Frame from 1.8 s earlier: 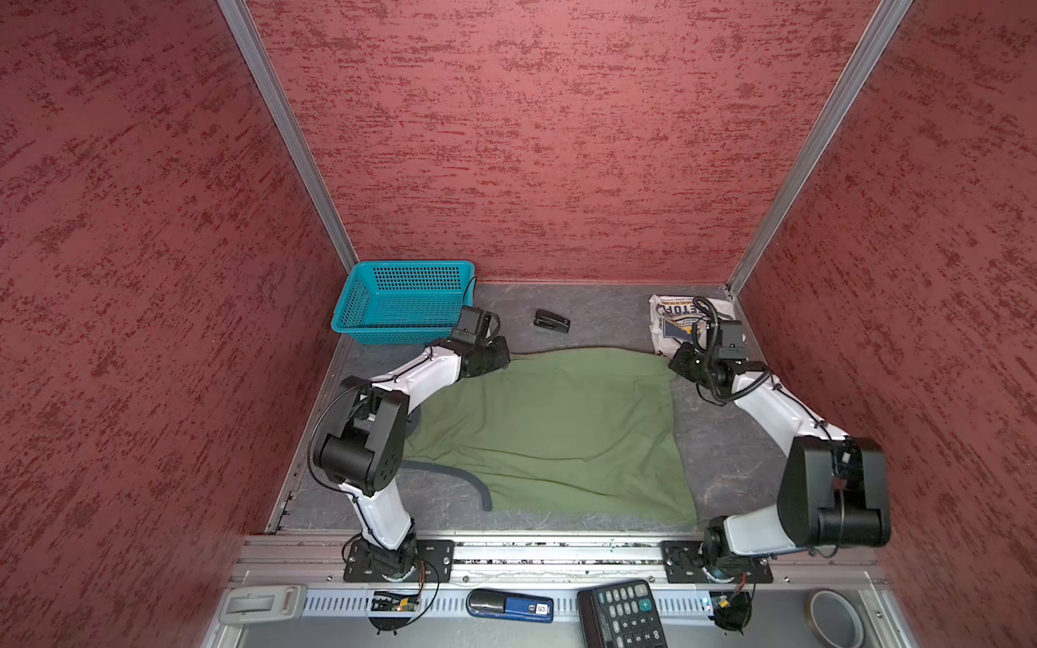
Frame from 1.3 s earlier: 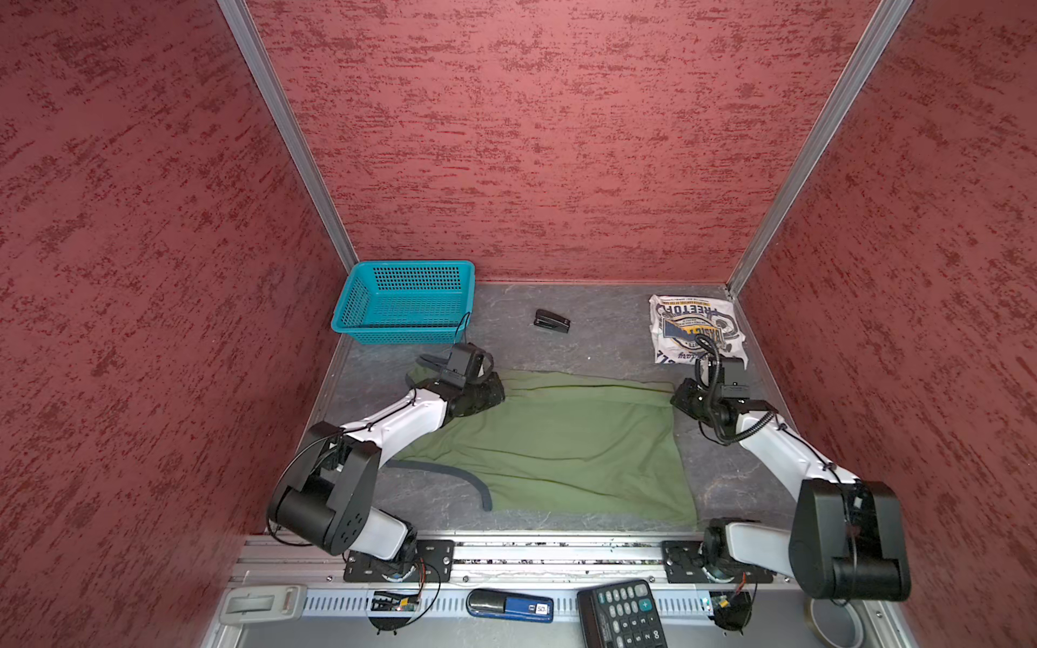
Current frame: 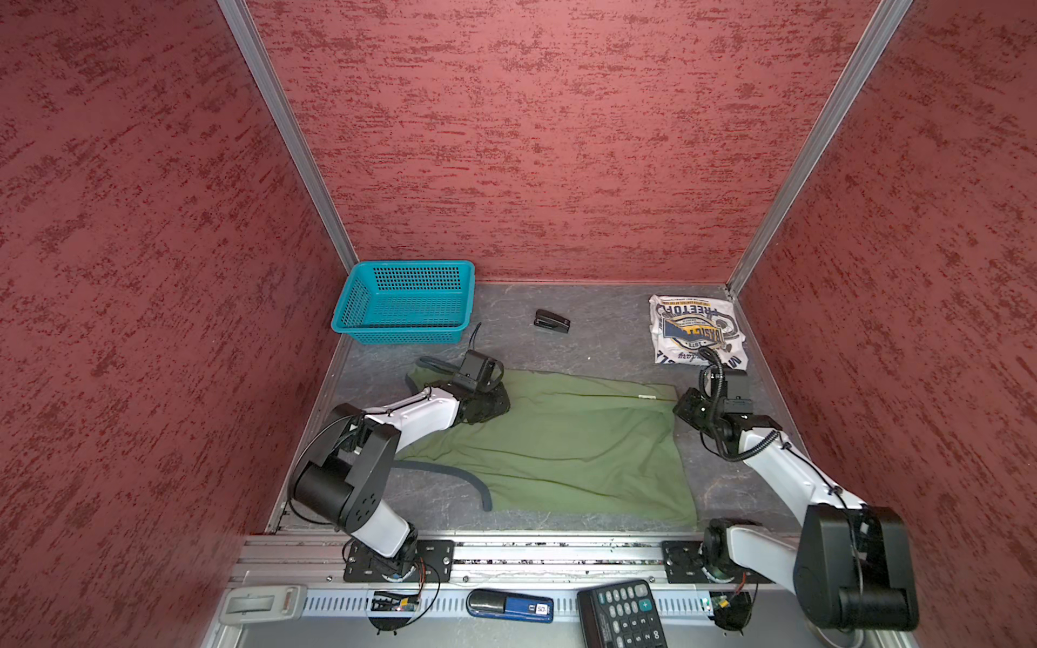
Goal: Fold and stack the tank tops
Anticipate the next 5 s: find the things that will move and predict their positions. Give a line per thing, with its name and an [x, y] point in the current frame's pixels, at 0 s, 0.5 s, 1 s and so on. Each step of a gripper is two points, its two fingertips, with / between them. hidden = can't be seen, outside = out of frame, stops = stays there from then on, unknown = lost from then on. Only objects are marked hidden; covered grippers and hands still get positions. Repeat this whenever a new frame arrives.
robot's left gripper: [500, 408]/[510, 403] [502, 398]/[502, 398] [486, 414]/[503, 407] [510, 383]/[528, 377] [504, 406]/[522, 398] [453, 395]/[473, 378] [418, 409]/[434, 390] [419, 405]/[423, 400] [408, 408]/[412, 403] [400, 404]/[420, 379] [497, 415]/[521, 405]
robot's right gripper: [681, 404]/[681, 405] [684, 405]/[685, 405] [679, 407]/[698, 422] [651, 377]/[671, 390] [648, 393]/[665, 407] [651, 378]/[668, 392] [651, 382]/[669, 395] [651, 382]/[669, 395] [653, 382]/[670, 396] [657, 379]/[682, 398] [636, 396]/[662, 410]

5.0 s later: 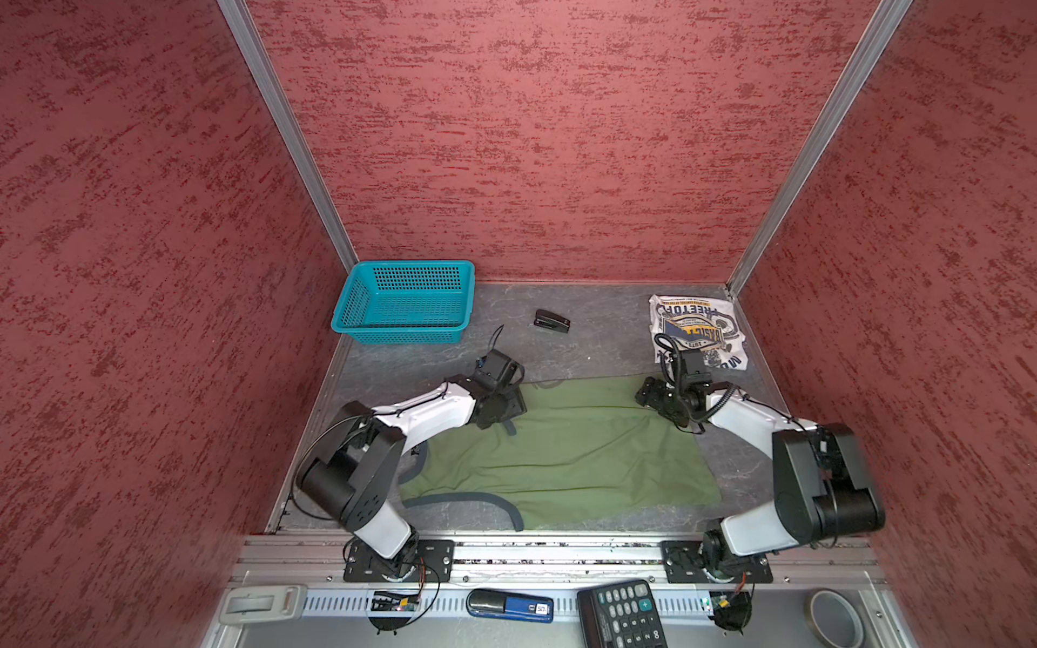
green tank top: [561, 452] [541, 436] [525, 424] [522, 423] [522, 423] [522, 423] [522, 422] [523, 414] [521, 404] stops
robot's left gripper: [497, 415]/[521, 405] [483, 394]/[503, 384] [467, 382]/[494, 371] [462, 479]/[488, 468] [467, 497]/[484, 489] [474, 491]/[484, 485] [478, 488]/[482, 486] [479, 454]/[480, 454] [477, 411]/[478, 410] [473, 405]/[481, 400] [467, 393]/[490, 382]
robot's right gripper: [636, 396]/[662, 410] [606, 386]/[631, 397] [608, 379]/[635, 389] [641, 437]/[670, 452] [655, 460]/[677, 476] [660, 463]/[680, 479] [666, 471]/[670, 474] [664, 436]/[664, 436] [647, 390]/[647, 390] [642, 382]/[649, 386] [624, 374]/[649, 381]

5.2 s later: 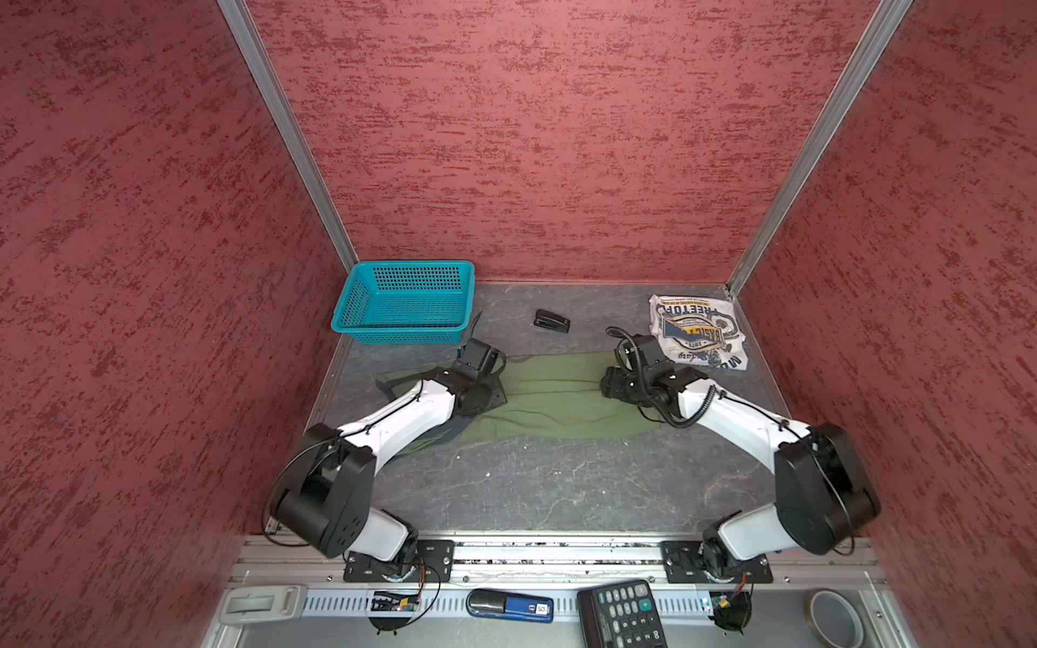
robot's left gripper: [484, 402]/[502, 395] [489, 403]/[507, 395] [453, 423]/[481, 407] [400, 477]/[416, 451] [405, 452]/[415, 437] [407, 418]/[409, 416] [402, 416]/[403, 415] [383, 430]/[395, 411] [380, 423]/[396, 391] [409, 419]/[431, 393] [422, 411]/[436, 392]
robot's right gripper: [602, 383]/[625, 390] [610, 386]/[630, 394] [628, 393]/[648, 403] stops

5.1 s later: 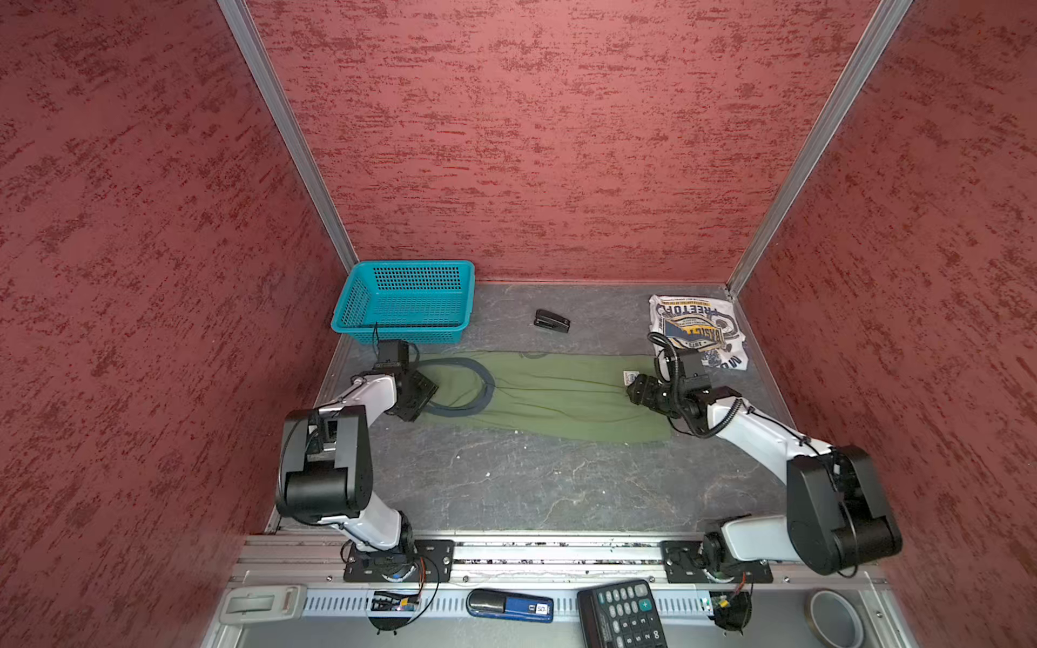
green tank top: [533, 394] [528, 394] [527, 394] [545, 406] [570, 423] [580, 430] [555, 418] [542, 415] stops
robot's left gripper: [421, 408]/[433, 391] [409, 411]/[426, 387] [418, 402]/[442, 377] [441, 398]/[462, 381] [501, 396]/[525, 388] [508, 360]/[531, 354] [487, 334]/[509, 329] [492, 322]/[514, 318] [499, 327]/[531, 322] [490, 456]/[521, 449] [499, 521]/[529, 516]
robot's right gripper: [628, 390]/[651, 399] [625, 390]/[649, 398] [600, 363]/[625, 368] [602, 390]/[628, 394] [625, 443]/[651, 453] [618, 451]/[643, 461] [570, 445]/[594, 451] [549, 454]/[574, 460] [591, 458]/[621, 462] [613, 468]/[637, 471] [609, 472]/[620, 473]

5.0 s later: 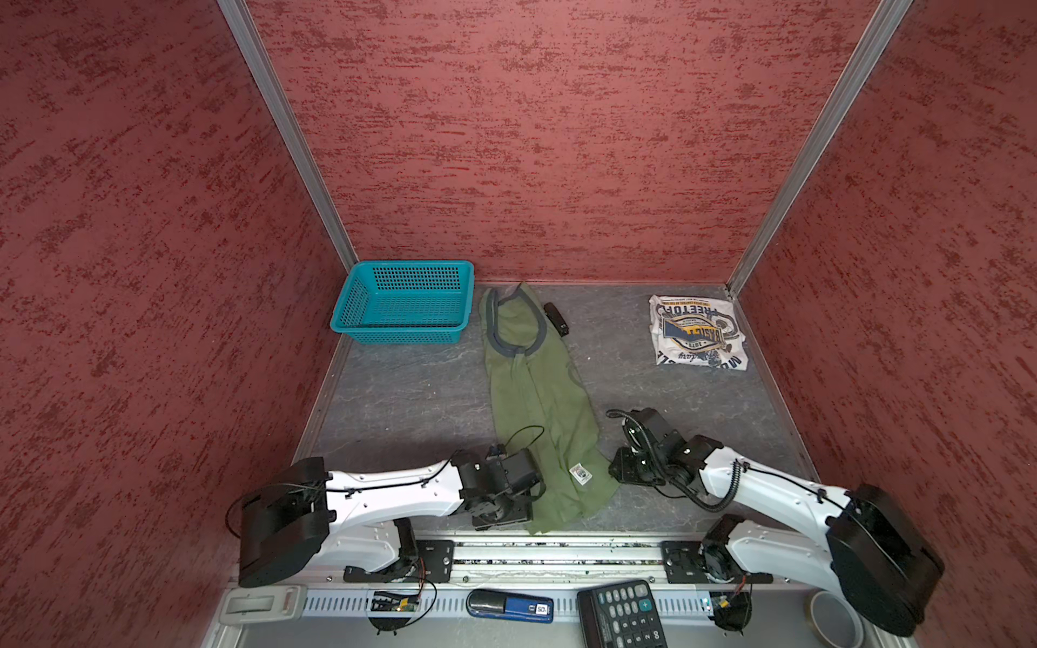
green tank top: [543, 415] [543, 415] [543, 417] [541, 409] [534, 377] [533, 369] stops
robot's left gripper: [498, 519]/[528, 514] [523, 523]/[543, 519] [523, 519]/[523, 519] [515, 495]/[515, 495] [498, 404]/[499, 404] [492, 374]/[493, 374] [486, 371]/[493, 367] [477, 369]/[500, 359] [481, 412]/[509, 403] [474, 450]/[496, 437] [486, 445]/[501, 436]
robot's right gripper: [609, 472]/[621, 473] [611, 484]/[613, 484] [611, 495]/[611, 495] [602, 474]/[603, 474] [584, 386]/[585, 386] [569, 356]/[570, 356] [566, 352]/[572, 353] [562, 359]/[580, 359] [575, 386]/[598, 387] [588, 420]/[606, 424] [583, 414]/[593, 417]

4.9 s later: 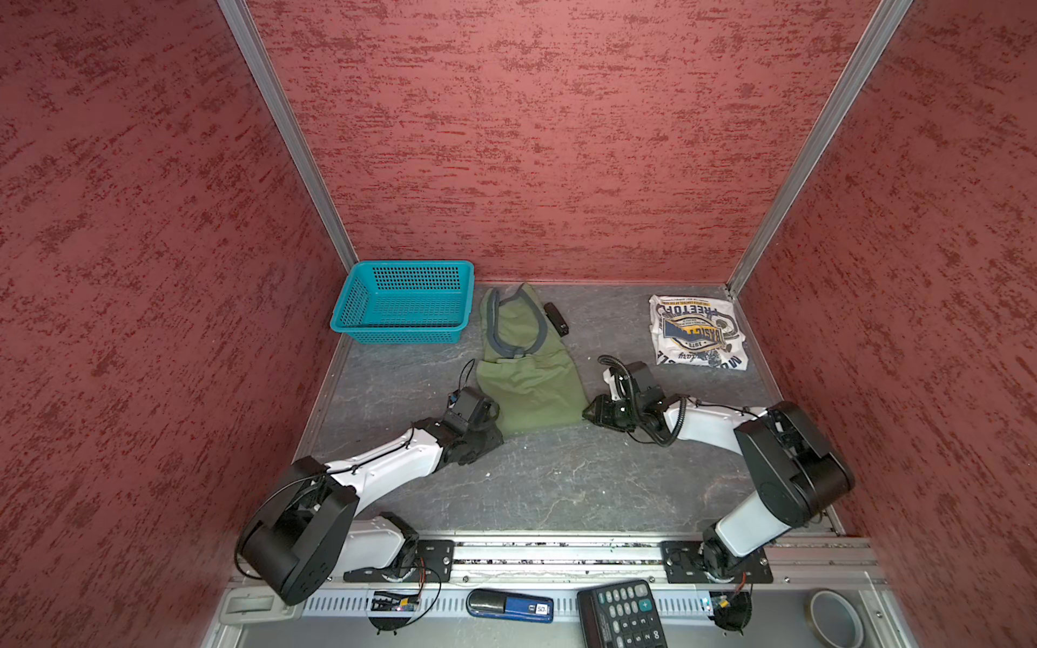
green tank top: [530, 366] [528, 364] [531, 366] [537, 399] [547, 411] [542, 408] [536, 394] [534, 389] [532, 387] stops
robot's left gripper: [485, 446]/[501, 436] [490, 436]/[503, 428] [502, 432]/[502, 431] [504, 460]/[505, 460] [517, 447]/[517, 447] [494, 389]/[495, 389] [484, 361]/[484, 361] [485, 348]/[494, 338] [469, 376]/[501, 359] [482, 369]/[506, 358] [483, 365]/[502, 356]
robot's right gripper: [583, 414]/[595, 417] [581, 413]/[587, 415] [588, 415]/[588, 415] [600, 433]/[600, 433] [609, 420]/[610, 420] [582, 370]/[582, 370] [572, 344]/[572, 344] [562, 334]/[574, 339] [568, 359]/[592, 364] [559, 351]/[580, 353] [570, 352]/[577, 353]

